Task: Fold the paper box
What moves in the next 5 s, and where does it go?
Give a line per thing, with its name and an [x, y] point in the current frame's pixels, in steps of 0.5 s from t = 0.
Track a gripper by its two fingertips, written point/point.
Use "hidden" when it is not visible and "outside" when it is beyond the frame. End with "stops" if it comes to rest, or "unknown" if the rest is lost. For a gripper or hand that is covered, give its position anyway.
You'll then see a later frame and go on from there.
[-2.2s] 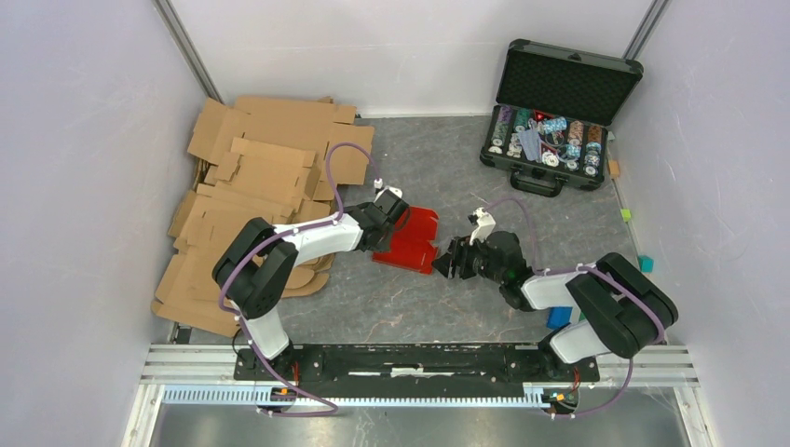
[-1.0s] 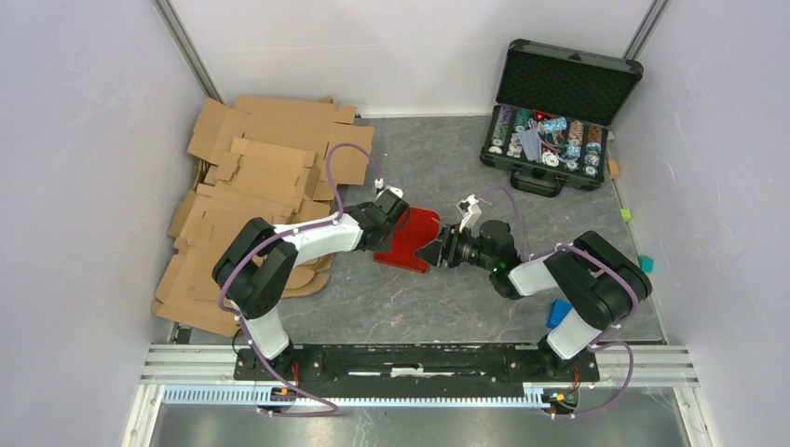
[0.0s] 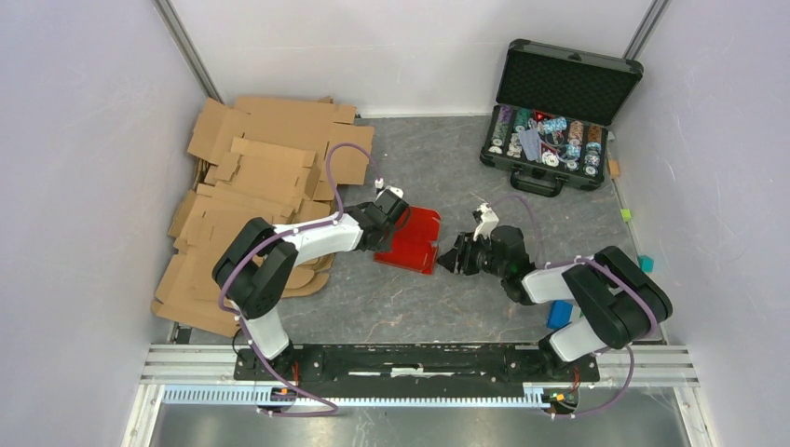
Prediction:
robot's left gripper: [379, 245]/[379, 245] [379, 245]/[379, 245] [380, 245]/[380, 245] [383, 248]/[383, 248] [388, 254]/[388, 254] [393, 262]/[393, 262] [393, 262]/[393, 262] [389, 262]/[389, 262] [389, 264]/[389, 264] [393, 262]/[393, 262] [396, 262]/[396, 262]
robot's right gripper: [437, 259]/[448, 257] [427, 258]/[438, 256] [422, 254]/[432, 252] [427, 250]/[436, 247] [432, 250]/[441, 246] [440, 248]/[445, 245] [440, 249]/[453, 241] [435, 253]/[450, 245] [438, 257]/[446, 253] [443, 246]/[443, 246] [445, 248]/[451, 245]

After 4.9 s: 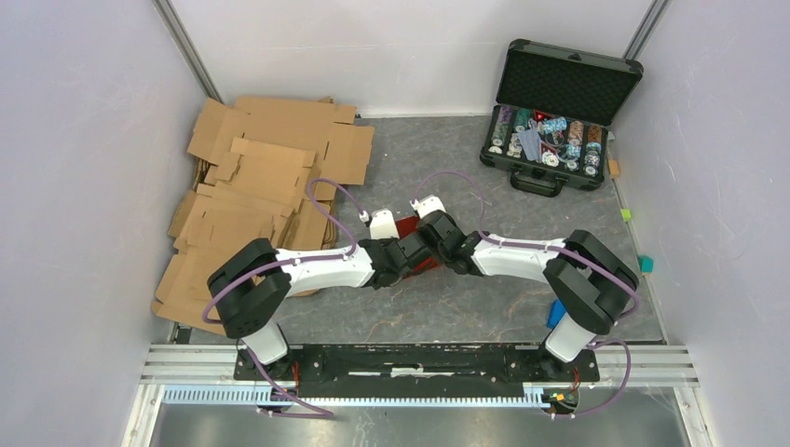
robot's left gripper: [394, 263]/[394, 263] [396, 262]/[396, 262] [395, 263]/[395, 263] [393, 264]/[393, 264] [397, 263]/[397, 263] [401, 261]/[401, 261] [398, 264]/[398, 264] [398, 262]/[400, 262] [380, 250]/[408, 254] [385, 238]/[402, 241] [397, 239]/[399, 239]
robot's right gripper: [443, 247]/[447, 244] [444, 248]/[451, 244] [443, 249]/[451, 245] [439, 248]/[456, 241] [446, 247]/[447, 247] [450, 240]/[450, 240] [445, 250]/[463, 241] [448, 247]/[474, 236] [449, 237]/[478, 227] [444, 227]/[471, 216] [436, 220]/[452, 212]

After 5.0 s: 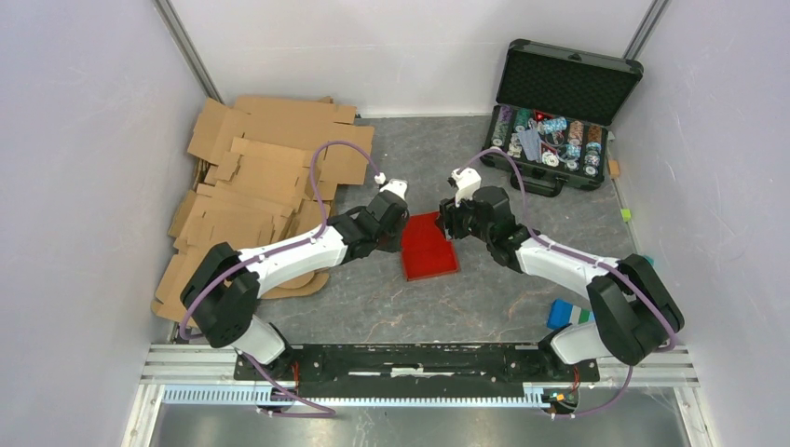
robot's right gripper: [437, 220]/[451, 213] [439, 228]/[458, 219] [446, 227]/[455, 222] [449, 235]/[466, 227] [456, 233]/[466, 228] [456, 232]/[456, 232] [451, 230]/[451, 230] [449, 232]/[449, 232] [449, 234]/[449, 234] [442, 228]/[442, 228] [442, 234]/[443, 234]

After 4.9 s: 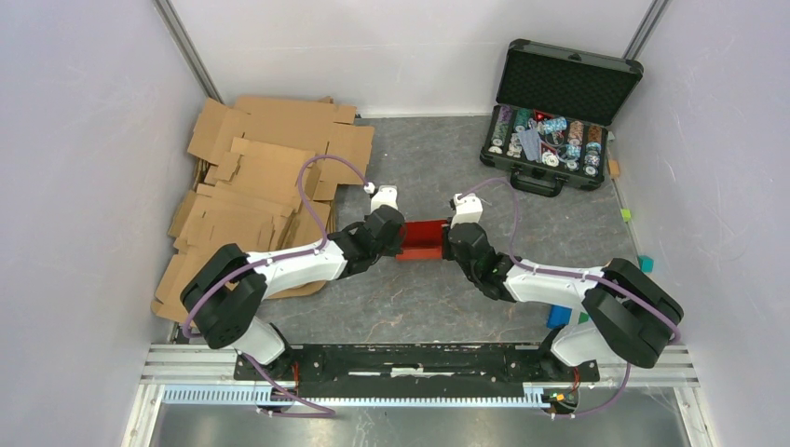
red paper box: [421, 240] [425, 247] [429, 253] [434, 258] stops
robot's left gripper: [398, 239]/[398, 239] [401, 240]/[401, 240] [405, 243]/[405, 243] [405, 254]/[405, 254] [407, 256]/[407, 256] [409, 253]/[409, 253] stops
robot's right gripper: [443, 234]/[443, 234] [426, 244]/[455, 234] [437, 231]/[468, 226] [443, 242]/[466, 240] [449, 253]/[471, 242] [451, 248]/[466, 240] [452, 238]/[462, 232] [455, 242]/[464, 237] [459, 240]/[459, 240] stops

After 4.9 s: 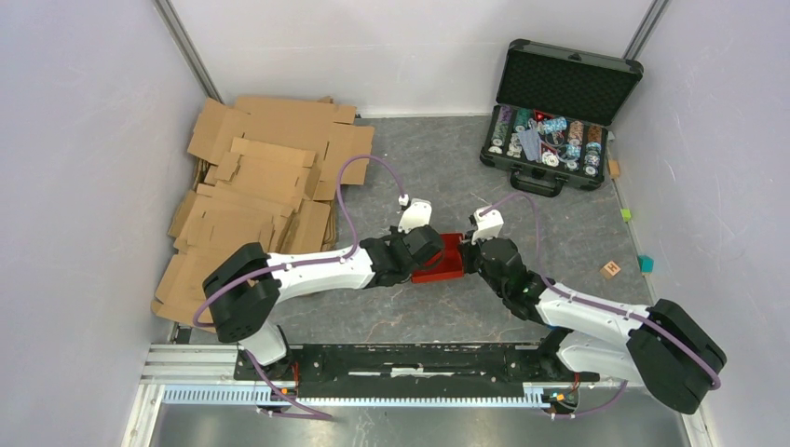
red paper box: [437, 258] [435, 258] [433, 256] [434, 258] [437, 262] [441, 265] [442, 269] [444, 274] stops
robot's left gripper: [410, 249]/[410, 249] [410, 248]/[410, 248] [410, 245]/[410, 245] [409, 250]/[409, 250] [412, 254]/[412, 254] [413, 257]/[413, 257] [416, 261]/[416, 261] [413, 272]/[422, 275] [412, 282]/[431, 292] [405, 265]/[420, 268] [418, 276]/[423, 277]
robot's right gripper: [457, 245]/[457, 245] [457, 247]/[457, 247] [456, 246]/[456, 246] [454, 251]/[454, 251] [441, 259]/[467, 249] [445, 240]/[477, 235] [451, 246]/[474, 246] [447, 261]/[467, 260] [453, 277]/[472, 277] [459, 275]/[478, 272] [461, 278]/[470, 276]

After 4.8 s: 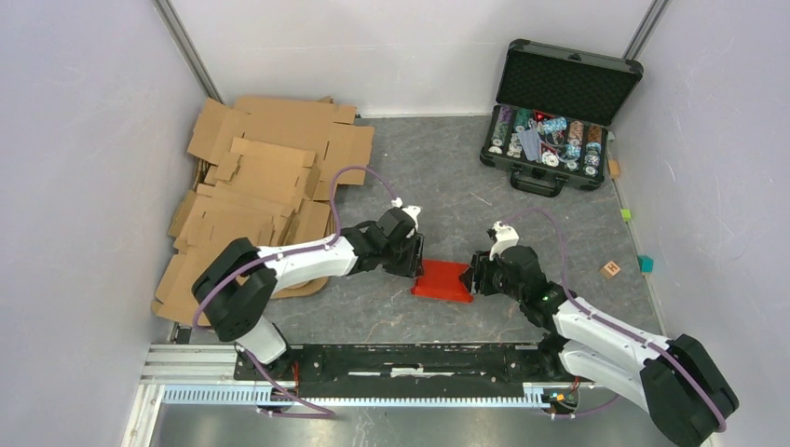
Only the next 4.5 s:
robot's left gripper: [412, 270]/[423, 273] [422, 275]/[422, 275] [421, 274]/[421, 274] [416, 275]/[422, 276] [419, 277]/[420, 277] [413, 268]/[422, 270] [397, 261]/[411, 265] [399, 299]/[403, 301] [404, 304]/[408, 306] [409, 297]/[415, 299]
robot's right gripper: [460, 276]/[474, 273] [462, 275]/[468, 274] [461, 273]/[468, 271] [455, 285]/[469, 279] [455, 285]/[467, 280] [447, 299]/[459, 291] [448, 273]/[467, 260] [449, 259]/[449, 259] stops

